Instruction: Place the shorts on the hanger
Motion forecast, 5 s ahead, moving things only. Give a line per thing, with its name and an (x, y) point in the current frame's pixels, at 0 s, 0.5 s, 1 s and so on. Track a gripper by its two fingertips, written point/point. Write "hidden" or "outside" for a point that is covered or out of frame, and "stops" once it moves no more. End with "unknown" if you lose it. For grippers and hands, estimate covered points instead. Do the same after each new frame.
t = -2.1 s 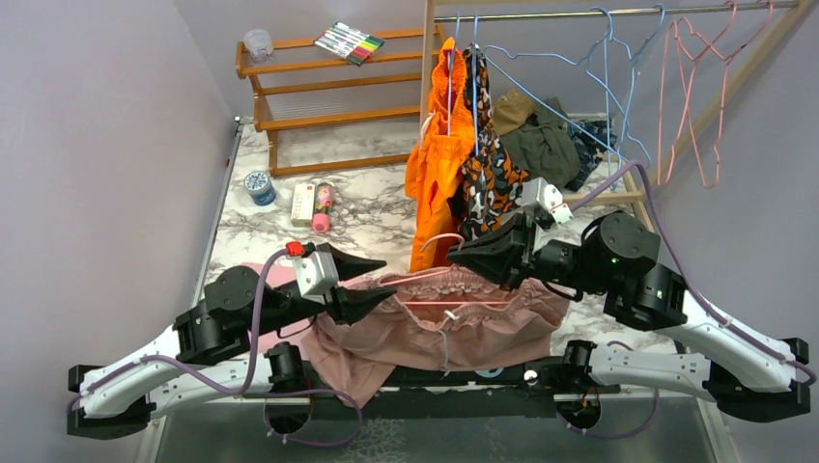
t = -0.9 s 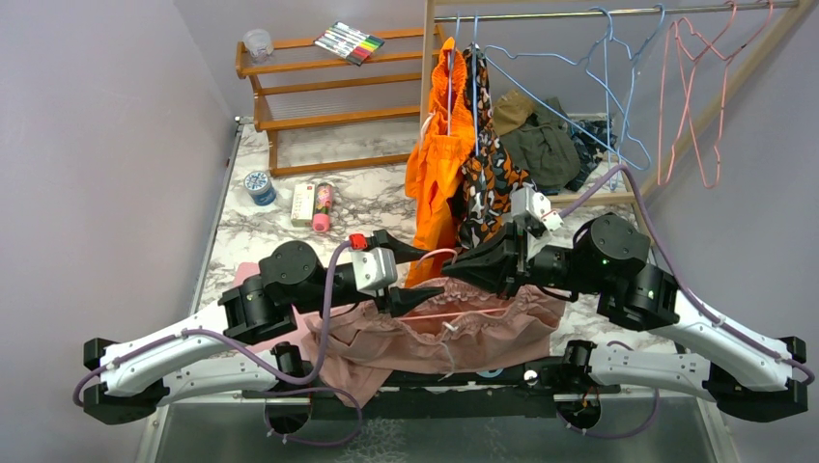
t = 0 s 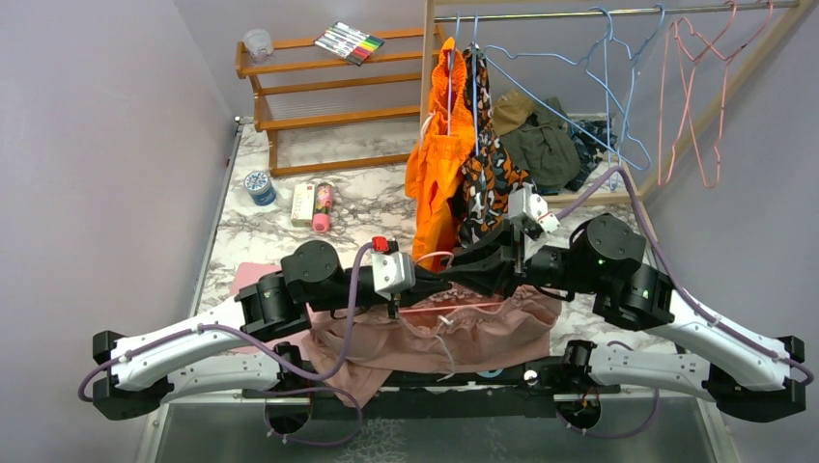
pink wire hanger: (445, 290) (412, 284) (411, 284) (411, 284) (412, 285) (413, 287) (415, 291) (420, 296) (430, 302) (436, 302) (440, 297)
robot's left gripper: (452, 282)/(452, 282) (415, 273)/(415, 273) (411, 274)/(411, 274) (411, 274)/(411, 274) (412, 275)/(412, 275) (426, 276)/(426, 276) (417, 281)/(417, 281) (428, 291)/(428, 291) (440, 297)/(440, 297) (441, 296)/(441, 297) (420, 278)/(423, 302)
robot's right gripper: (439, 272)/(440, 262) (485, 266)/(492, 246) (472, 261)/(479, 248) (466, 264)/(474, 251) (467, 259)/(467, 259) (442, 253)/(442, 253) (453, 247)/(453, 247) (464, 269)/(470, 244) (437, 302)/(435, 276) (429, 279)/(429, 279) (437, 274)/(437, 274)

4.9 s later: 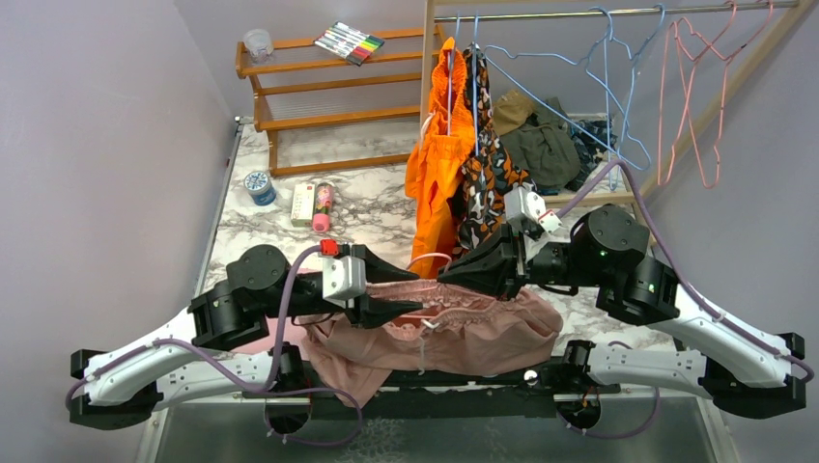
pink shorts: (429, 334) (429, 334) (428, 333) (429, 335) (457, 316) (494, 289) (490, 301) (486, 302) (488, 319) (486, 332) (490, 316)
pink wire hanger: (440, 298) (440, 295) (439, 294) (441, 298) (505, 279) (592, 251) (556, 244) (548, 253) (539, 269) (512, 275) (518, 268)
robot's left gripper: (422, 280)/(425, 304) (425, 288)/(425, 290) (425, 292)/(425, 292) (430, 297)/(430, 297) (347, 231)/(357, 280) (315, 204)/(331, 254) (241, 179)/(264, 231) (265, 184)/(288, 232) (268, 184)/(292, 231) (300, 193)/(323, 239) (375, 195)/(392, 245)
robot's right gripper: (438, 274)/(438, 274) (437, 273)/(437, 273) (440, 293)/(440, 271) (434, 286)/(434, 285) (480, 258)/(480, 258) (565, 237)/(565, 237) (574, 240)/(574, 239) (555, 238)/(555, 238) (520, 267)/(520, 267) (495, 251)/(495, 250) (527, 234)/(527, 234)

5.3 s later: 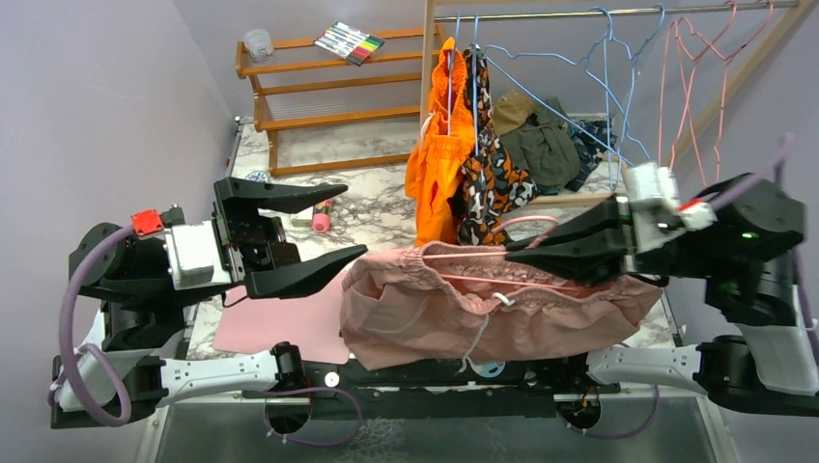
pink shorts: (493, 306) (485, 316) (482, 318) (478, 317) (475, 315) (465, 309) (460, 308) (464, 310) (469, 311) stops
pink wire hanger: (522, 263) (485, 262) (478, 264) (471, 264) (466, 261) (446, 255) (437, 252) (445, 254) (456, 256) (460, 258) (466, 260)
robot's left gripper: (352, 189)/(369, 243) (438, 216)/(445, 266) (457, 237)/(459, 264) (464, 244)/(465, 258) (456, 256)/(456, 256) (426, 249)/(426, 249) (419, 248)/(419, 248) (431, 250)/(431, 250) (442, 252)/(442, 252) (443, 253)/(443, 253) (405, 225)/(415, 263)
robot's right gripper: (503, 248)/(503, 247) (473, 250)/(473, 250) (464, 253)/(464, 253) (461, 255)/(461, 254) (467, 264)/(468, 239) (495, 250)/(501, 225) (509, 238)/(512, 227) (490, 250)/(496, 216) (450, 252)/(453, 224) (442, 240)/(442, 240) (456, 243)/(456, 243)

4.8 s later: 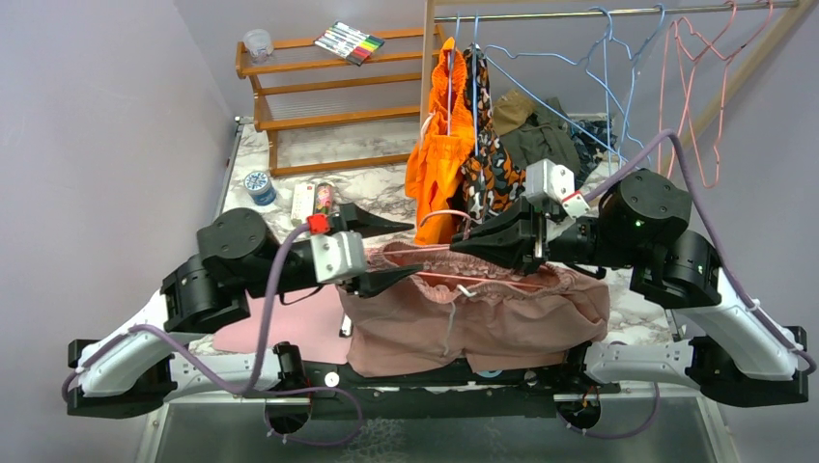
pink shorts: (470, 312) (474, 312) (477, 312) (480, 307) (478, 315) (459, 326) (475, 287) (469, 301) (463, 316) (461, 324) (460, 325)
pink wire hanger: (462, 258) (472, 260) (482, 261) (504, 251) (576, 249) (474, 256) (544, 258) (514, 264) (484, 270) (471, 275) (471, 277)
robot's left gripper: (418, 229)/(425, 265) (409, 228)/(418, 256) (391, 232)/(401, 256) (346, 183)/(365, 251) (170, 156)/(206, 249) (305, 171)/(332, 247) (317, 182)/(339, 260) (359, 185)/(377, 260) (441, 223)/(447, 282) (452, 243)/(455, 282) (458, 258)/(460, 273)
robot's right gripper: (451, 242)/(451, 242) (461, 244)/(461, 244) (475, 244)/(475, 244) (499, 231)/(499, 231) (574, 233)/(574, 233) (451, 224)/(451, 224) (487, 241)/(487, 241) (496, 245)/(496, 244) (456, 253)/(456, 253) (461, 259)/(461, 259) (460, 261)/(460, 261)

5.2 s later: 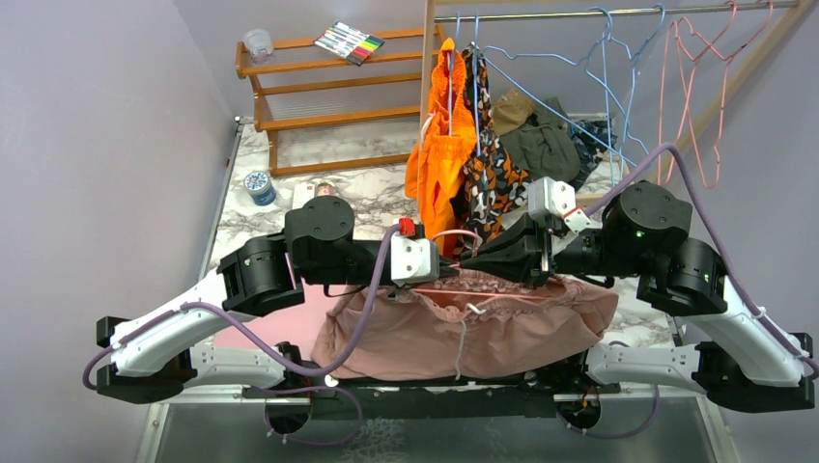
pink shorts: (459, 326) (456, 327) (456, 328) (468, 330) (486, 332) (521, 324) (543, 320) (539, 319) (532, 313) (526, 308) (526, 310)
pink wire hanger: (471, 278) (467, 279) (466, 283) (488, 288) (524, 294) (594, 290) (596, 283) (583, 276) (576, 263) (568, 253) (561, 256)
robot's left gripper: (459, 267)/(459, 268) (456, 273)/(456, 273) (456, 278)/(456, 278) (457, 273)/(457, 285) (430, 221)/(437, 280) (438, 180)/(457, 236) (489, 165)/(514, 209) (540, 151)/(569, 179) (522, 145)/(552, 164) (516, 143)/(546, 161) (531, 142)/(556, 155)
robot's right gripper: (460, 260)/(460, 260) (473, 281)/(474, 251) (469, 280)/(471, 255) (460, 276)/(460, 276) (513, 286)/(513, 286) (590, 275)/(590, 275) (588, 266)/(588, 266) (571, 258)/(571, 258) (574, 243)/(574, 243) (566, 219)/(566, 219) (554, 236)/(554, 236)

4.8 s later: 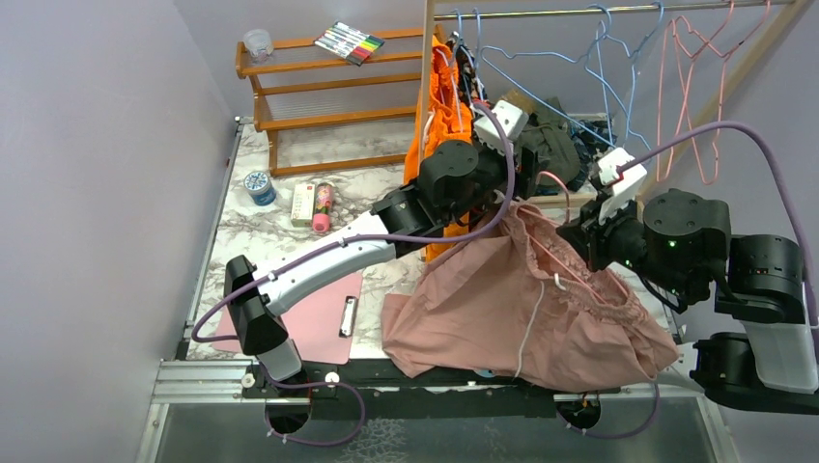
pink wire hanger: (563, 251) (557, 263) (552, 267) (549, 260) (550, 257) (550, 258) (559, 260) stops
orange shorts: (438, 159) (439, 159) (439, 158) (435, 157) (434, 155) (434, 152) (434, 152) (434, 152) (430, 152) (416, 151) (401, 151)
orange and black camouflage shorts: (485, 165) (488, 164) (488, 161) (483, 162) (477, 164) (472, 165) (472, 165) (472, 165) (469, 165) (461, 164) (451, 166)
wooden clothes rack: (582, 109) (582, 109) (582, 109) (582, 109) (582, 109) (582, 109) (582, 109) (582, 109) (574, 112) (556, 113) (534, 115)
robot's left gripper: (519, 142)/(547, 158) (542, 151)/(563, 161) (500, 158)/(521, 163) (466, 155)/(487, 159) (443, 137)/(476, 152) (385, 84)/(426, 100) (395, 72)/(430, 86) (416, 73)/(438, 82) (414, 78)/(424, 82) (388, 82)/(398, 85) (364, 83)/(374, 86)
robot's right gripper: (559, 226)/(559, 226) (548, 243)/(548, 243) (545, 253)/(545, 253) (547, 235)/(547, 235) (549, 236)/(549, 236) (545, 238)/(545, 238) (552, 240)/(552, 240) (556, 238)/(556, 238) (555, 238)/(555, 238) (551, 237)/(551, 237) (557, 241)/(557, 241)

